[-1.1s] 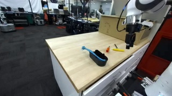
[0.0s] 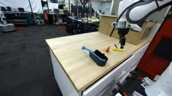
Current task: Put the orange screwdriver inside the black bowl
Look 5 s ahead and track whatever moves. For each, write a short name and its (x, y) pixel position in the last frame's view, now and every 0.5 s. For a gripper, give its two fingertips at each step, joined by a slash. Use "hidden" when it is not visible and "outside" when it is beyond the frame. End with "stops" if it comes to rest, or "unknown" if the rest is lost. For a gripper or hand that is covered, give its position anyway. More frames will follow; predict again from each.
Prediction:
orange screwdriver: (108, 49) (108, 49) (108, 49) (108, 49) (108, 49) (109, 50) (109, 50) (110, 49) (113, 45) (112, 42) (109, 42)
gripper: (120, 43)/(122, 48) (116, 42)/(120, 47) (110, 43)/(116, 48) (106, 47)/(113, 50) (106, 47)/(111, 48) (105, 48)/(113, 49) (107, 51)/(111, 51) (108, 50)/(111, 51) (111, 46)/(114, 47) (109, 43)/(111, 44) (106, 42)/(107, 43)

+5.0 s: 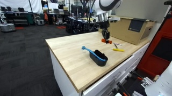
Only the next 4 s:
orange screwdriver: (109, 42) (109, 43) (102, 45) (93, 46) (91, 47) (91, 50) (89, 52) (89, 54) (90, 54)
blue brush: (93, 53) (93, 53) (93, 53) (93, 53) (93, 53) (92, 53) (91, 54) (89, 55) (89, 55)
gripper: (106, 42)/(107, 43) (106, 42)/(107, 43) (100, 45)/(99, 46) (90, 44)/(88, 44) (90, 45)/(88, 46) (89, 47)/(87, 48) (86, 50)/(84, 51) (87, 51)/(84, 53) (89, 48)/(84, 51)

